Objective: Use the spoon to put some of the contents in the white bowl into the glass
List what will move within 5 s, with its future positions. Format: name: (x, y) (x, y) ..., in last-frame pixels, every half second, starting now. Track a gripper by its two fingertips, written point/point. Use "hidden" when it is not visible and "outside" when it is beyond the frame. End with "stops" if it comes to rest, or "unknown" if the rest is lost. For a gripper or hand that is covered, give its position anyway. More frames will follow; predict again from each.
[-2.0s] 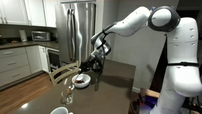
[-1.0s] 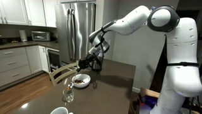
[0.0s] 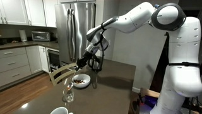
metal spoon: (73, 79) (73, 78) (73, 77) (73, 78) (74, 79) (74, 79) (74, 76) (76, 71) (79, 69) (81, 71) (82, 73)
orange-brown snack pieces: (69, 88) (69, 87) (69, 85) (70, 87) (70, 89) (69, 98) stops
gripper: (76, 71)/(76, 70) (76, 70)/(75, 70) (76, 68)/(75, 68) (76, 69)/(76, 69) (76, 70)/(76, 70) (76, 70)/(76, 70) (76, 68)/(76, 68) (78, 62)/(78, 62) (83, 61)/(83, 61) (85, 66)/(84, 65) (85, 67)/(85, 66)

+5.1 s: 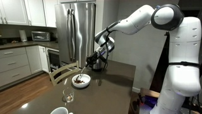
metal spoon: (82, 73) (83, 73) (84, 74) (86, 75) stops
gripper: (85, 67)/(85, 66) (86, 68)/(86, 67) (88, 70)/(88, 69) (90, 70)/(89, 70) (91, 71)/(91, 70) (93, 71)/(91, 70) (96, 69)/(92, 67) (97, 64)/(93, 64) (98, 61)/(95, 60) (102, 56)/(97, 56) (103, 51)/(98, 52)

